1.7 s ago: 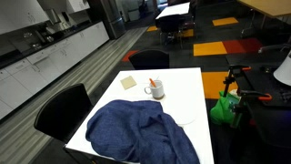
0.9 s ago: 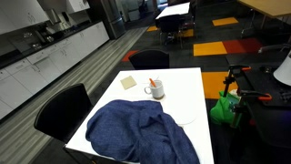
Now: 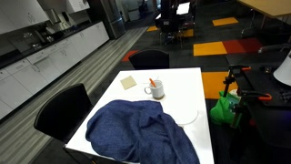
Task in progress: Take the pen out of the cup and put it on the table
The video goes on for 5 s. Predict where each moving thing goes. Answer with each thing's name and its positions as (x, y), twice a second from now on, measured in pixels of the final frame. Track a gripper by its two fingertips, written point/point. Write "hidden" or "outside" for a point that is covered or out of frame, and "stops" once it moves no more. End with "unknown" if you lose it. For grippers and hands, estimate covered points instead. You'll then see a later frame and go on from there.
gripper: (172, 21)/(166, 30) (169, 36)/(164, 45) (169, 36)/(164, 46) (161, 44)/(154, 53) (159, 55)/(152, 65) (157, 64)/(151, 72) (157, 70)/(154, 75) (158, 73)/(155, 78) (159, 75)/(155, 80) (158, 79)/(155, 83) (156, 81)/(153, 86)

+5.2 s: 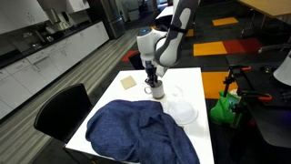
pen with orange cap: (155, 87) (155, 87) (155, 87) (154, 86) (149, 78) (150, 63) (163, 51) (172, 61) (178, 74) (180, 82) (178, 84)
gripper: (156, 82)/(153, 87) (156, 84)/(153, 88) (156, 85)/(154, 89) (154, 86)/(153, 87) (148, 77)/(147, 79) (148, 60)/(147, 61) (163, 49)/(161, 50) (172, 60)/(171, 61) (179, 73)/(177, 74) (179, 80)/(178, 81) (174, 75)/(167, 80)

